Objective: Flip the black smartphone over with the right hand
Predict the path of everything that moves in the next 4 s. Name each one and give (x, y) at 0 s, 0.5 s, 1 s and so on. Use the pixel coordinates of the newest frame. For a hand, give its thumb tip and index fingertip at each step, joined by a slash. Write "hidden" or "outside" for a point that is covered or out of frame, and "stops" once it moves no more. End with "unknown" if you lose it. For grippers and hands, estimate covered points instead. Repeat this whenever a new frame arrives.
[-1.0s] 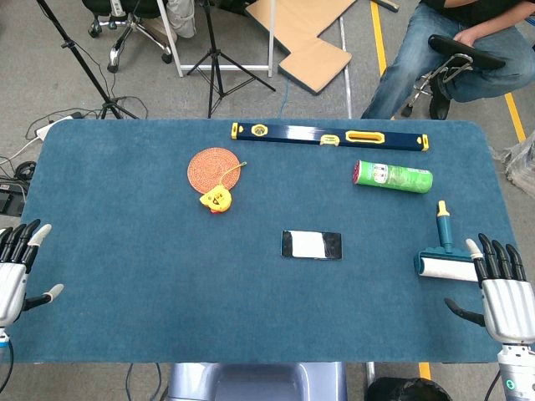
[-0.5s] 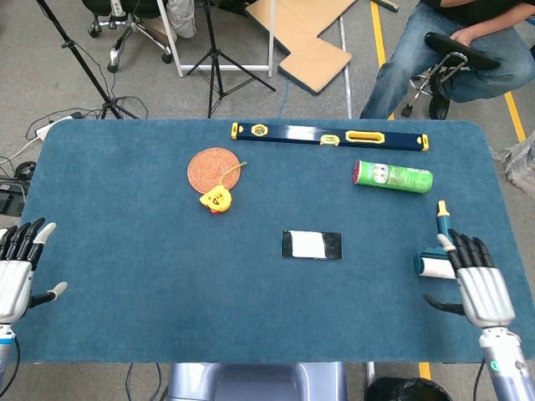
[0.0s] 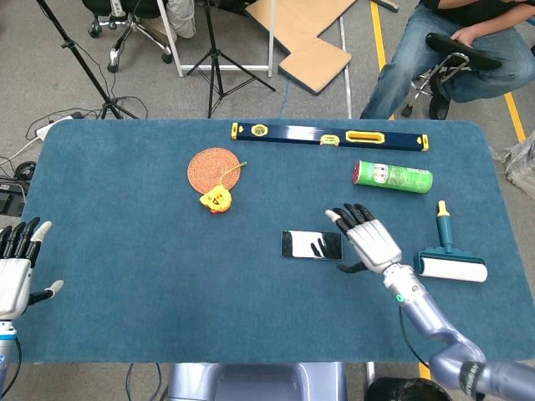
black smartphone: (312, 245) (312, 245) (312, 245) (311, 243) (307, 247) (300, 257) (299, 259) (299, 252) (299, 250)
right robot hand: (338, 267)/(327, 211) (323, 267)/(308, 222) (314, 264)/(299, 225) (312, 259)/(298, 225) (308, 262)/(295, 233) (303, 268)/(291, 247) (305, 256)/(294, 243) (308, 236)/(299, 210) (351, 246)/(348, 198)

